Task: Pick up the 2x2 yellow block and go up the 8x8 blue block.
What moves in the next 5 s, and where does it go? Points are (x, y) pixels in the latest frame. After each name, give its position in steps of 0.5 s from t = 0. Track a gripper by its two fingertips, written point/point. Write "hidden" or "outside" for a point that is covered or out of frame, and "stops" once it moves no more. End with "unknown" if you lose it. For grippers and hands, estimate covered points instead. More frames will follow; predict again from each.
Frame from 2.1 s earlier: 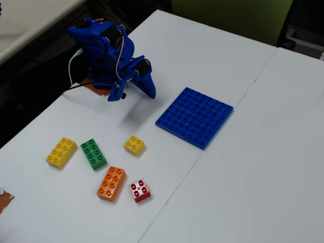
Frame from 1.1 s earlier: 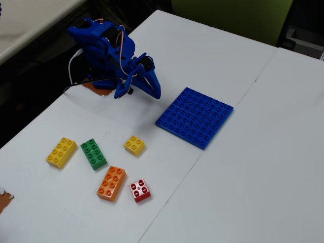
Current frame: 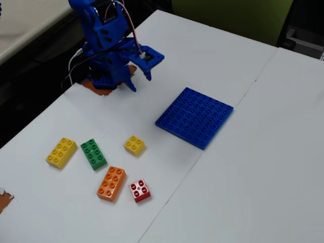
small yellow 2x2 block: (134, 145) (134, 145) (134, 145) (134, 146) (134, 147) (134, 147) (145, 92) (157, 51) (176, 69) (192, 84) (193, 85)
blue robot gripper: (135, 91)/(150, 80) (127, 130)/(142, 117) (125, 149)/(139, 137) (126, 152)/(140, 139) (127, 154)/(140, 141) (128, 152)/(139, 141) (137, 98)/(149, 85) (149, 58)/(160, 44) (169, 76)/(179, 63) (186, 90)/(195, 78) (188, 91)/(197, 78)

